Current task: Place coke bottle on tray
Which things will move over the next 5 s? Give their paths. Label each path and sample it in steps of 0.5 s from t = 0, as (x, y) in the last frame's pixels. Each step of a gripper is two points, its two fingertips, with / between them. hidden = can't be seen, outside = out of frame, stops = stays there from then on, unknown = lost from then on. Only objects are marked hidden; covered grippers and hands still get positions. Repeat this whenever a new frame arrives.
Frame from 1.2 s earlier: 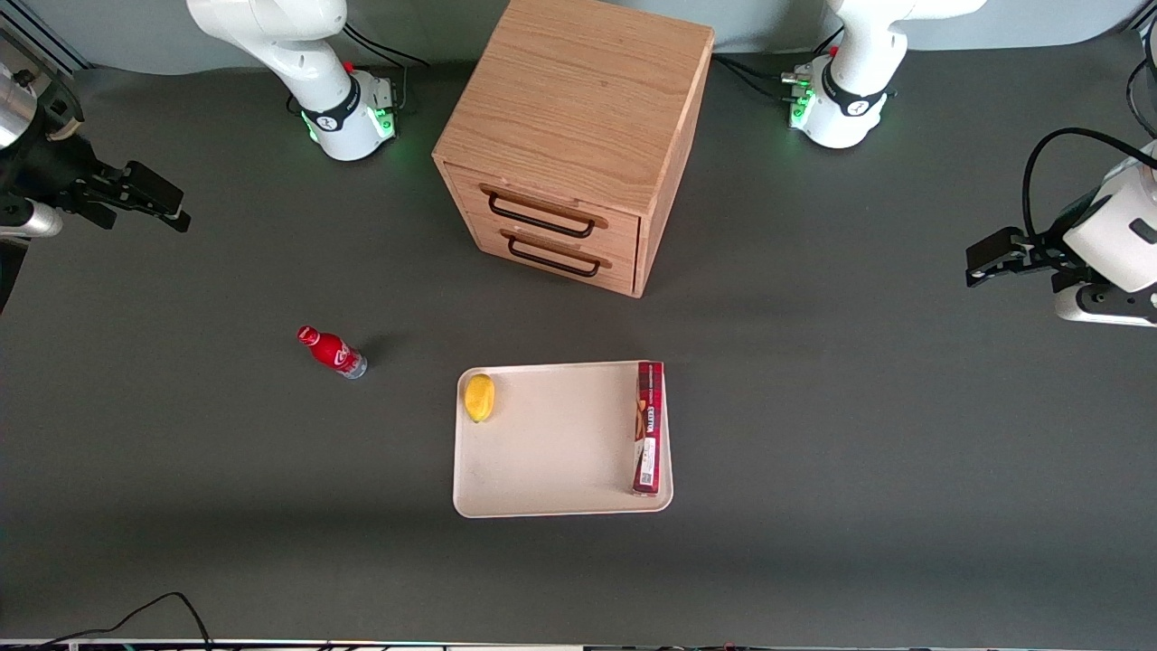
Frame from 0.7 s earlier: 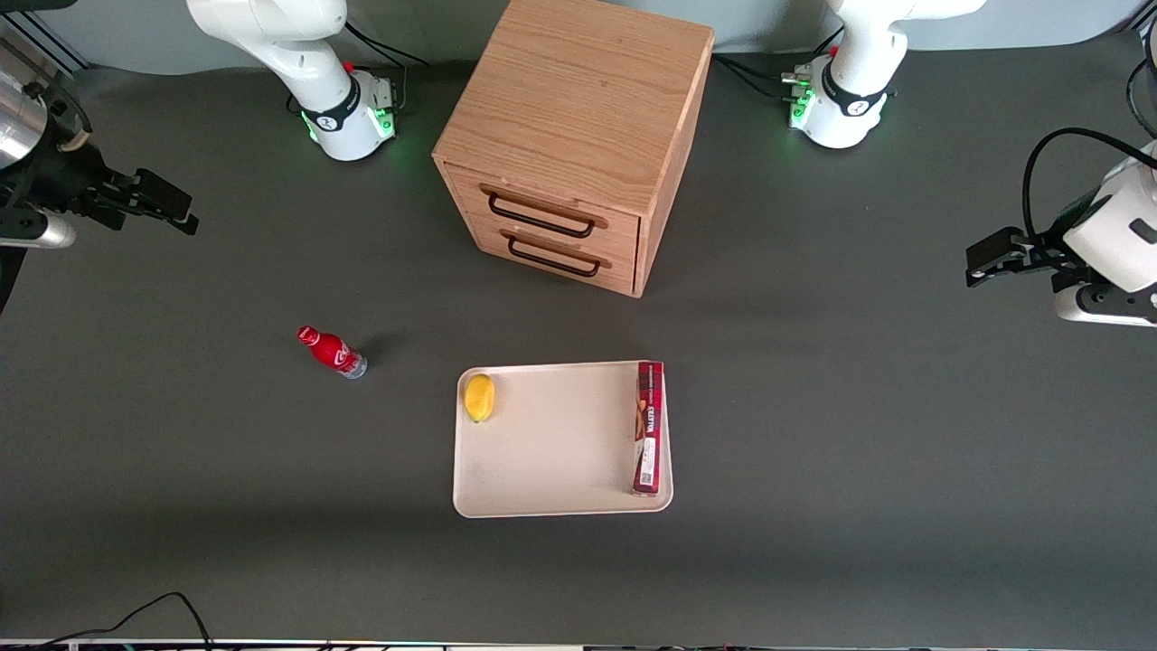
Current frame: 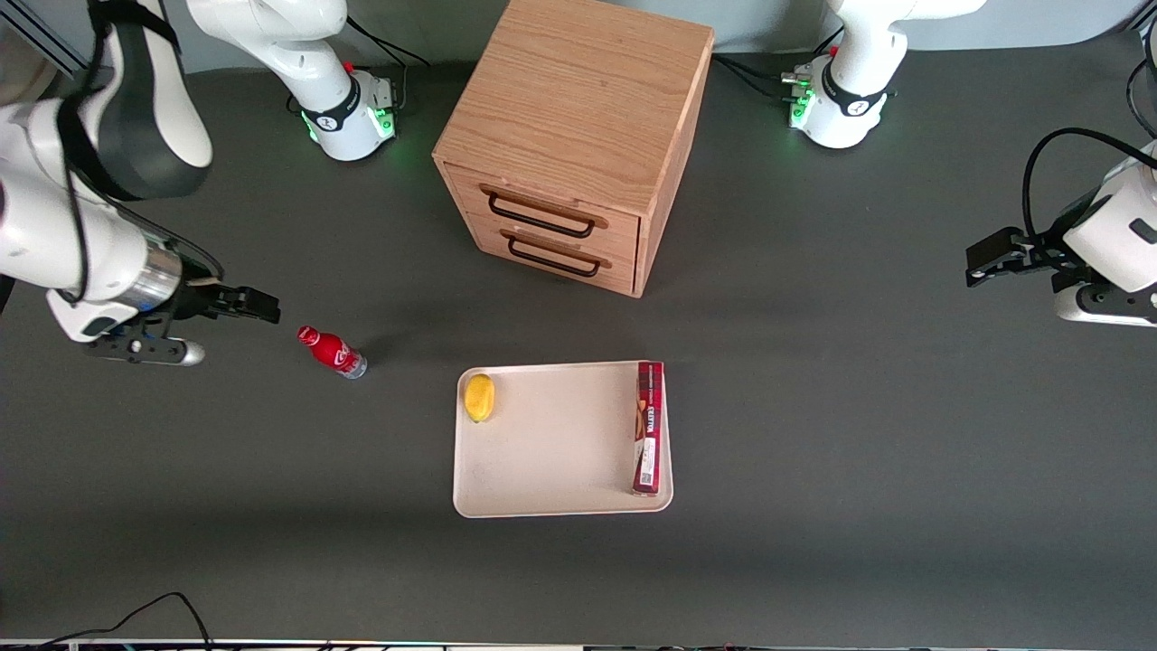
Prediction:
red coke bottle: (334, 353) (334, 353) (334, 353) (334, 353) (329, 350) (281, 326) (233, 303) (253, 315) (383, 393) (461, 470) (470, 483)
gripper: (220, 313)/(276, 317) (268, 328)/(319, 331) (284, 334)/(332, 336) (289, 337)/(333, 338) (305, 338)/(321, 339) (271, 317)/(289, 318) (178, 264)/(200, 265) (178, 290)/(201, 293) (361, 379)/(382, 383) (438, 450)/(456, 455) (451, 461)/(469, 466)

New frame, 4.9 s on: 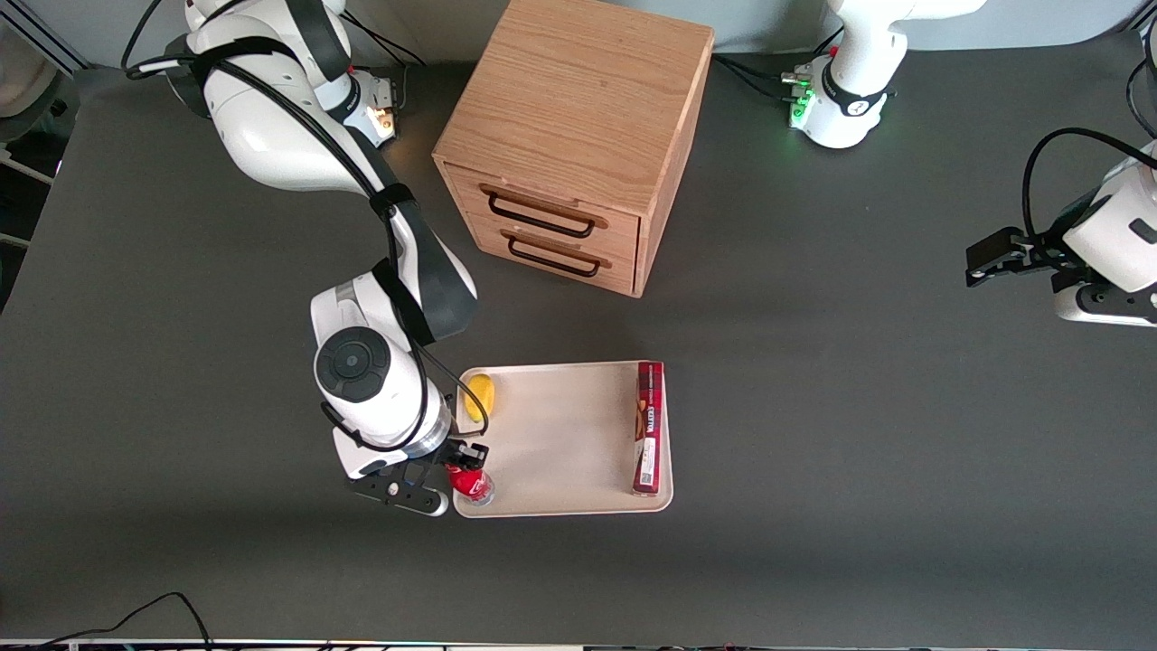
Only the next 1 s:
gripper: (450, 461)/(468, 466) (443, 457)/(479, 467) (365, 403)/(423, 421)

